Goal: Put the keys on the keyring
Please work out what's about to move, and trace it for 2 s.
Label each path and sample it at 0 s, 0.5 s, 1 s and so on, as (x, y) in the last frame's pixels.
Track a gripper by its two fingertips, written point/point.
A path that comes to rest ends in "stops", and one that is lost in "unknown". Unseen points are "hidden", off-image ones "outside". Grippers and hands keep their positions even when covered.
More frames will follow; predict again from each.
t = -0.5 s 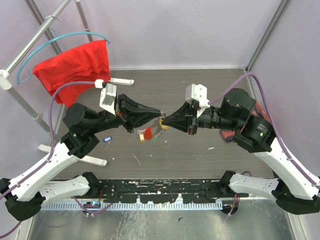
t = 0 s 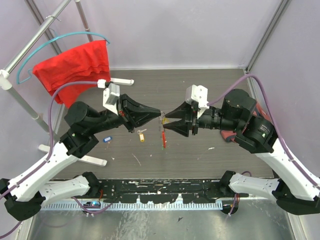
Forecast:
metal keyring holder with red handle: (163, 132) (165, 133) (169, 136) (166, 138) (166, 139)
key with yellow tag: (165, 119) (166, 123) hidden (183, 128) (183, 128)
robot's left gripper: (161, 111)/(161, 111) (162, 111)/(162, 111) (169, 122)/(169, 122) (175, 119)/(177, 120) (152, 102)/(165, 107)
robot's right gripper: (164, 125)/(165, 116) (180, 113)/(195, 97) (201, 103)/(223, 96) (197, 106)/(218, 102) (199, 108)/(221, 107)

